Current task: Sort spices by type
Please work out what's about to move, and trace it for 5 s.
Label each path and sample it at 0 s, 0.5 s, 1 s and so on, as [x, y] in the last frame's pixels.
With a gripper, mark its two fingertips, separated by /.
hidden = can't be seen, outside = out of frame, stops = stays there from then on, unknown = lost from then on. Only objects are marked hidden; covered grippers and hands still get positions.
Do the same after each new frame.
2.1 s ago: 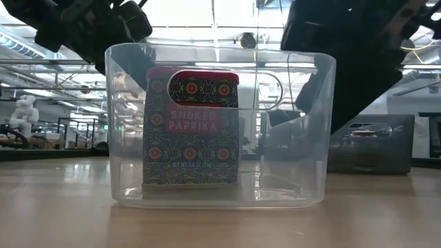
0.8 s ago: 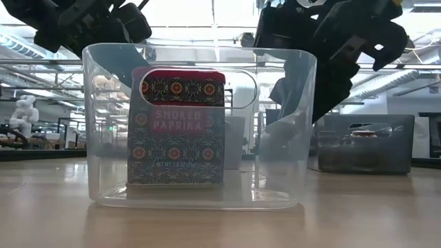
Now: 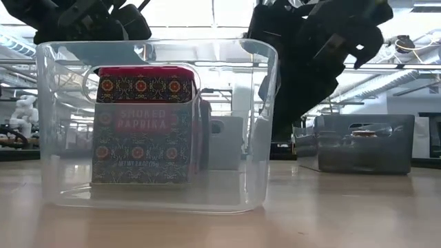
robot's left gripper: [164, 94]/[152, 75] [164, 93]/[151, 75] [159, 49]/[147, 28] [137, 25]/[129, 8] [117, 34]/[109, 19] [114, 51]/[108, 38] [115, 58]/[109, 45] [120, 67]/[114, 54] [122, 80]/[117, 69] stops
robot's right gripper: [261, 138]/[261, 138] [260, 135]/[260, 135] [275, 41]/[275, 41] outside [317, 34]/[317, 34] [332, 64]/[332, 64] [343, 59]/[343, 59] [346, 77]/[346, 77] [348, 80]/[348, 80] stops

